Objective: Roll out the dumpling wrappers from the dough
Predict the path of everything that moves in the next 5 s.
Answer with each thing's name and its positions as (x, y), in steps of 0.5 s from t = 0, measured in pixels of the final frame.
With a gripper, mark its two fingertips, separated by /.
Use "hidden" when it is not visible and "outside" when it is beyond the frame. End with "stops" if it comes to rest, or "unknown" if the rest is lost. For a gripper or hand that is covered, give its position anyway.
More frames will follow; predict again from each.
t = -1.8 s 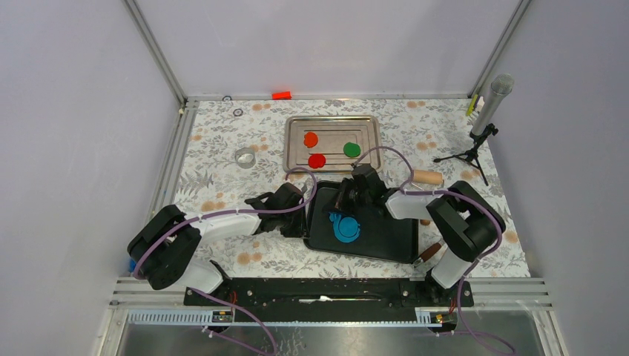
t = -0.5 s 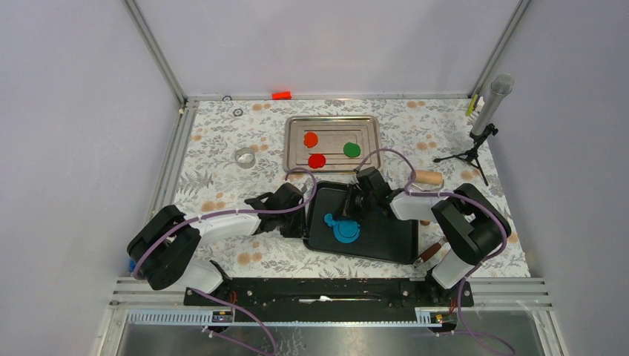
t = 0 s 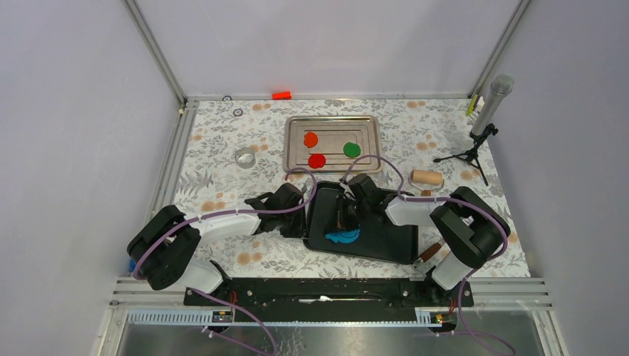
robot's right gripper: (325, 231)/(325, 231) (330, 209)/(331, 209) (334, 212)/(335, 212) (336, 215)/(337, 215) (335, 225)/(335, 225) (339, 238)/(339, 238) (346, 239)/(346, 239) (331, 223)/(331, 223) (335, 232)/(335, 232) (345, 240)/(345, 240) (357, 246)/(357, 246)

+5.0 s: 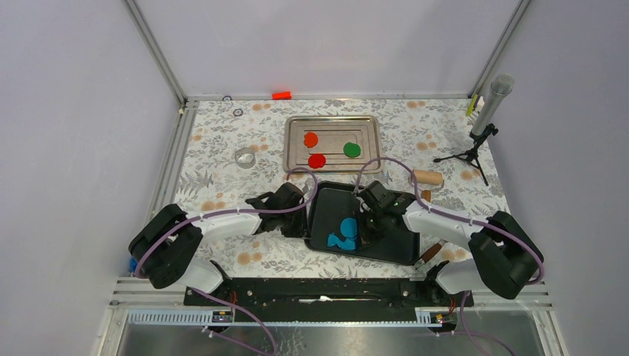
blue dough scrap: (343, 240) (345, 240) (345, 240) (345, 241) (350, 243) (356, 245) stops
robot's right gripper: (357, 246)/(357, 246) (344, 231)/(344, 231) (339, 234)/(339, 234) (343, 238)/(343, 238) (354, 243)/(354, 243) (366, 242)/(366, 242) (374, 234)/(374, 234) (368, 229)/(375, 228) (362, 229)/(362, 229) stops

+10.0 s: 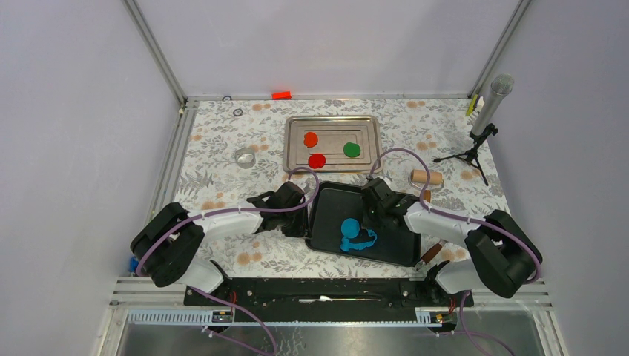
robot's right gripper: (362, 224)/(362, 224) (361, 221)/(361, 221) (361, 218)/(361, 218) (360, 214)/(360, 214) (368, 219)/(368, 219) (375, 222)/(375, 222) (358, 212)/(358, 212) (363, 217)/(363, 217) (372, 224)/(372, 224) (373, 222)/(373, 222) (370, 231)/(370, 231)

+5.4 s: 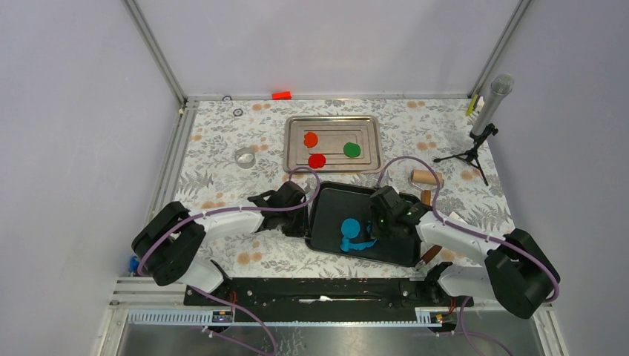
blue dough scrap: (359, 242) (359, 242) (359, 243) (360, 244) (369, 244) (373, 240) (374, 239) hidden (382, 227) stops
robot's right gripper: (370, 235)/(370, 235) (355, 231)/(357, 231) (335, 240)/(336, 240) (340, 243)/(340, 243) (360, 238)/(360, 238) (377, 231)/(377, 231) (366, 229)/(367, 229) (367, 245)/(368, 245) (373, 225)/(373, 225) (370, 214)/(370, 214) (386, 213)/(387, 213)

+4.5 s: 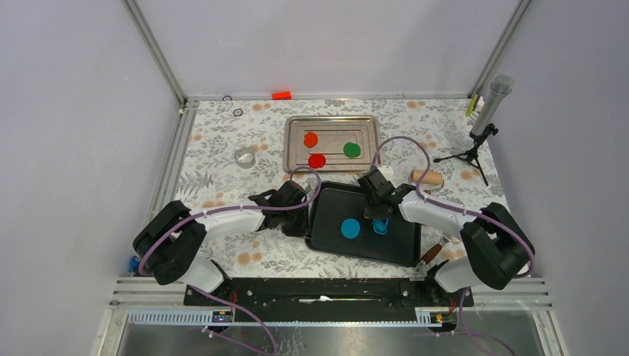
black baking tray: (364, 224) (364, 224) (364, 224) (364, 224) (364, 224) (364, 224) (364, 224) (361, 226) (356, 225) (345, 218) (338, 214)
round blue dough wrapper: (350, 228) (350, 228) (350, 228) (350, 228) (350, 228) (350, 228) (350, 228) (348, 230) (342, 229) (330, 224) (323, 222)
blue dough scrap: (380, 225) (379, 225) (379, 225) (368, 218) (366, 216) (366, 216) (364, 214) (361, 205) (356, 200) (342, 195) (332, 192)
robot's left gripper: (309, 237)/(310, 237) (309, 237)/(310, 237) (309, 237)/(310, 237) (309, 237)/(310, 237) (309, 237)/(310, 237) (309, 237)/(310, 237) (309, 237)/(310, 237) (306, 239)/(308, 239) (303, 240)/(304, 240) (284, 236)/(285, 236) (279, 237)/(285, 237)
robot's right gripper: (370, 213)/(370, 213) (388, 215)/(388, 215) (389, 229)/(389, 229) (375, 217)/(375, 217) (373, 204)/(373, 204) (378, 231)/(378, 231) (368, 219)/(368, 219) (367, 200)/(367, 200) (384, 202)/(393, 204) (415, 208)/(437, 223) (424, 228)/(442, 251)

